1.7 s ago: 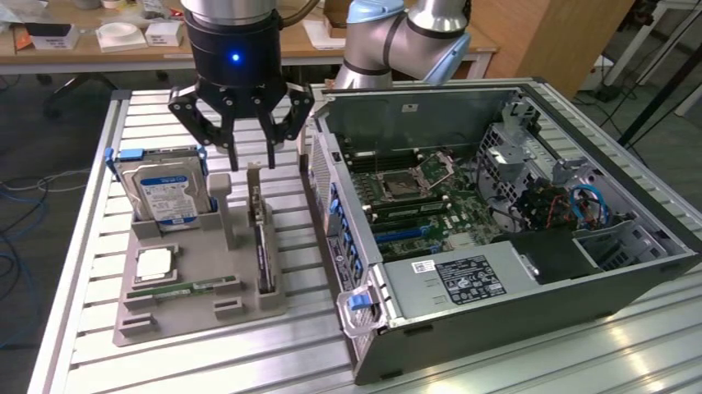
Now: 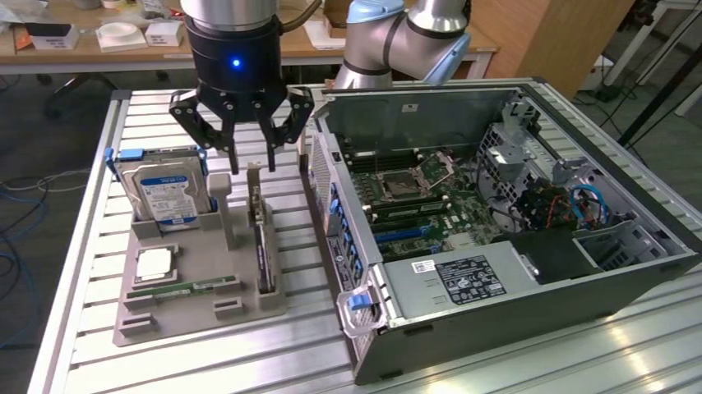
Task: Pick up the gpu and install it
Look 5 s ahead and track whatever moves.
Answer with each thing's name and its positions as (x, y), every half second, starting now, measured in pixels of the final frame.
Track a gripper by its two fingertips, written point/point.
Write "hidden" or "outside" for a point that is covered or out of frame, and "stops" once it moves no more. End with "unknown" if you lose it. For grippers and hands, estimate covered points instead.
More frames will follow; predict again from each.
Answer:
gripper: (270, 168)/(237, 171) (270, 169)/(238, 171) (270, 173)/(238, 175) (270, 177)/(239, 179) (271, 180)/(239, 182) (271, 183)/(240, 185) (271, 185)/(240, 188) (271, 188)/(240, 191) (271, 191)/(241, 193) (272, 194)/(241, 196) (272, 197)/(242, 200)

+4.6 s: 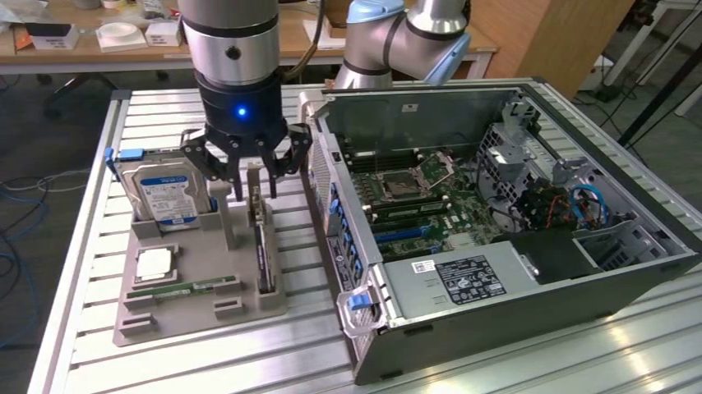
gripper: (272, 195)/(241, 197) (272, 198)/(242, 201) (272, 202)/(242, 204) (273, 205)/(243, 208) (273, 207)/(243, 209) (273, 208)/(243, 211) (273, 212)/(244, 215) (274, 216)/(244, 219) (274, 219)/(245, 222) stops

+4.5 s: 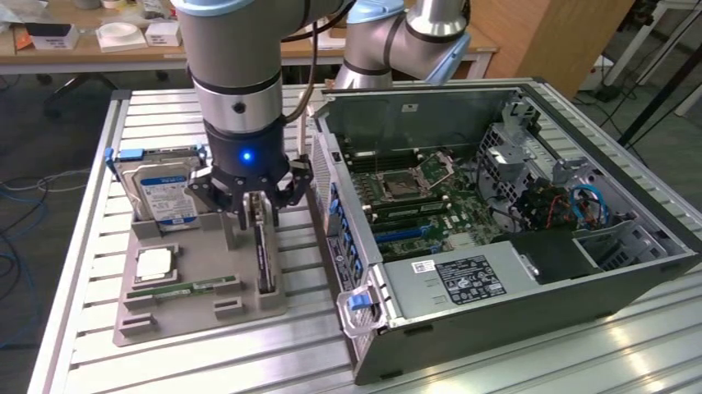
gripper: (274, 222)/(245, 225) (274, 224)/(246, 227) (274, 226)/(246, 229) (274, 231)/(246, 234) (274, 234)/(246, 237) (274, 238)/(246, 241) stops

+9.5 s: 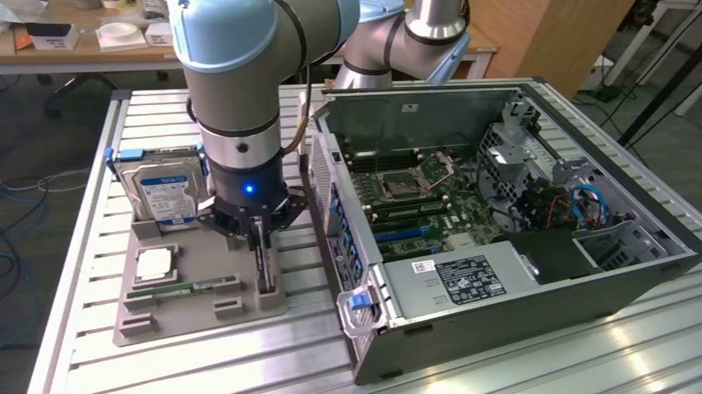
graphics card: (261, 244) (261, 243) (260, 241) (260, 240) (260, 238) (260, 234) (259, 231) stops
gripper: (266, 244)/(254, 246) (266, 244)/(254, 246) (266, 243)/(254, 244) (265, 240)/(253, 242) (265, 237)/(253, 239) (265, 233)/(252, 235) (264, 229)/(252, 231) stops

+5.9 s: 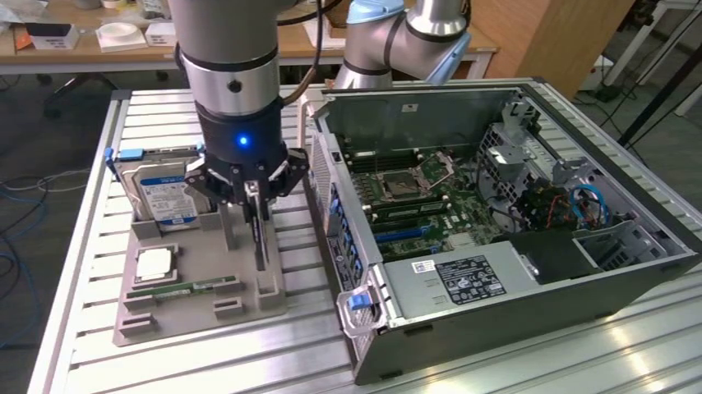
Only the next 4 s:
graphics card: (258, 219) (257, 212) (255, 204) (254, 197) (253, 190) (252, 182) (251, 175) (251, 167) (250, 161)
gripper: (263, 218)/(250, 220) (263, 212)/(249, 213) (262, 205)/(248, 206) (261, 198)/(247, 199) (261, 190)/(246, 192) (260, 181)/(245, 182) (259, 174)/(244, 175) (258, 167)/(243, 169) (258, 159)/(242, 161)

